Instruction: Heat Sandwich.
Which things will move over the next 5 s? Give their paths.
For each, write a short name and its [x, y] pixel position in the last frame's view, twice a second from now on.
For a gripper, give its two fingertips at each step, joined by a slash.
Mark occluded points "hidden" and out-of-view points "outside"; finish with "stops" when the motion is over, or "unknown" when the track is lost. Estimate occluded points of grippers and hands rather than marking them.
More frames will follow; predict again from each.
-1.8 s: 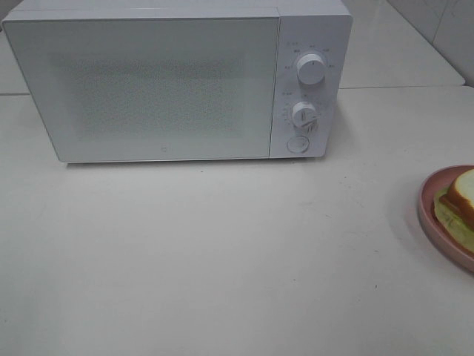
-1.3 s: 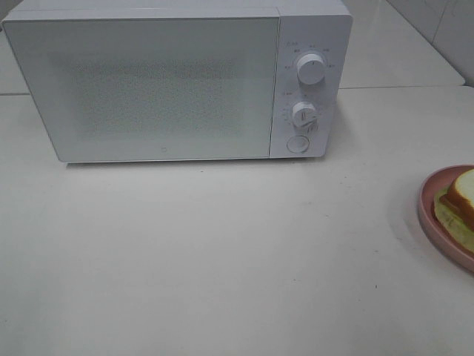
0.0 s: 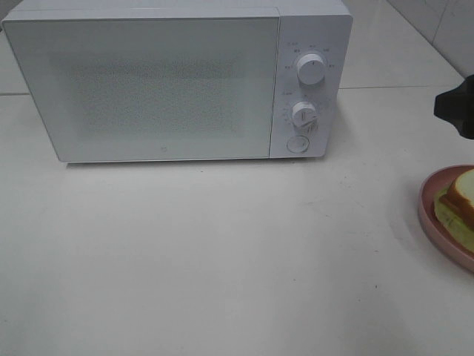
black robot gripper: [437, 99]/[438, 111] [389, 111]/[394, 114] [349, 128]/[356, 127] [324, 152]/[331, 152] [315, 156]/[321, 156] [328, 143]/[335, 144] [340, 138]/[341, 145] [338, 161]/[340, 169] [330, 166]/[331, 172] [317, 157]/[318, 163] [306, 150]/[307, 155]

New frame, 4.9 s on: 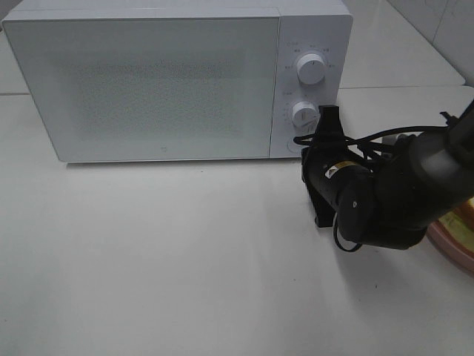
white microwave door: [152, 90] [152, 90] [152, 90] [152, 90] [144, 113] [102, 152] [82, 168] stops
black robot gripper: [307, 151]/[308, 156] [301, 145]/[302, 151] [300, 144]/[301, 149] [298, 142]/[299, 147] [296, 141]/[297, 146] [296, 141]/[297, 146] [296, 140]/[297, 145] [295, 140]/[296, 146] [293, 149]/[294, 155] [294, 173]/[298, 178] [310, 201]/[319, 203]

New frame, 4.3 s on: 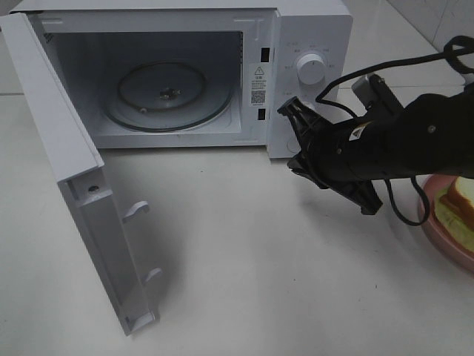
black robot gripper: [290, 161]/[293, 166] [300, 192]/[306, 195] [337, 211]/[352, 210] [381, 226]/[407, 222] [429, 227]/[453, 218] [425, 247]/[450, 228] [425, 255]/[450, 233] [430, 256]/[446, 241] [440, 253]/[448, 244] [447, 249]/[454, 242] [447, 246]/[454, 239]

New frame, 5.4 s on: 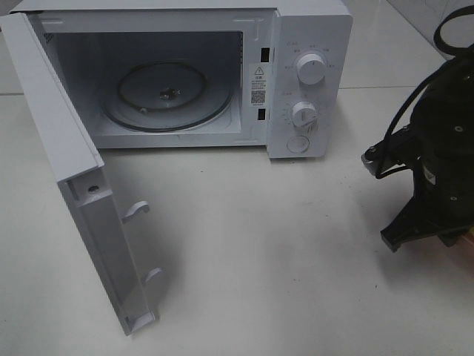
pink plate with sandwich: [473, 211] [464, 209] [447, 213] [428, 207] [414, 180] [377, 160] [333, 159] [293, 167] [271, 163] [254, 156] [233, 156]
black robot gripper: [447, 243]/[454, 236] [423, 247]/[431, 240] [401, 261]/[407, 252] [398, 252]/[402, 243] [404, 229]/[406, 220] [396, 207]/[398, 198] [374, 200]/[376, 191] [348, 201]/[351, 192] [332, 191]/[336, 182] [315, 182]/[320, 173] [289, 181]/[293, 172]

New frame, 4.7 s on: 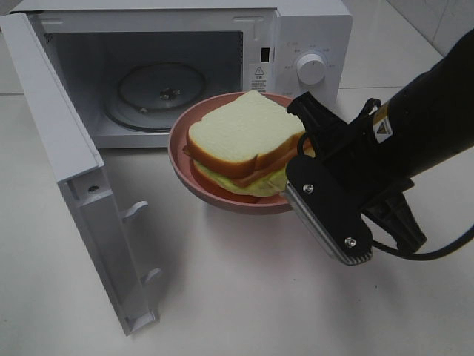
pink plate with sandwich: [247, 152] [224, 158] [204, 145] [183, 137] [174, 127] [170, 114] [167, 101] [168, 96] stops
black robot gripper: [307, 178]/[311, 169] [277, 183]/[281, 174] [252, 168]/[256, 160] [224, 159]/[227, 151] [210, 148]/[213, 140] [200, 134]/[203, 127] [194, 121]/[196, 114] [191, 119]/[193, 111] [189, 120]/[190, 106] [197, 137]/[196, 101] [214, 157]/[212, 106]

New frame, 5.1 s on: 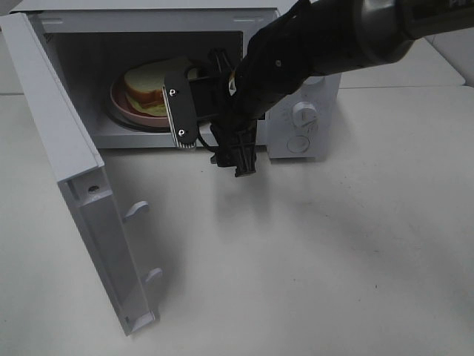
black robot gripper: [217, 159]/[215, 108] [247, 182]/[247, 124] [275, 206]/[289, 148] [316, 217]/[343, 175] outside outside outside outside outside outside outside

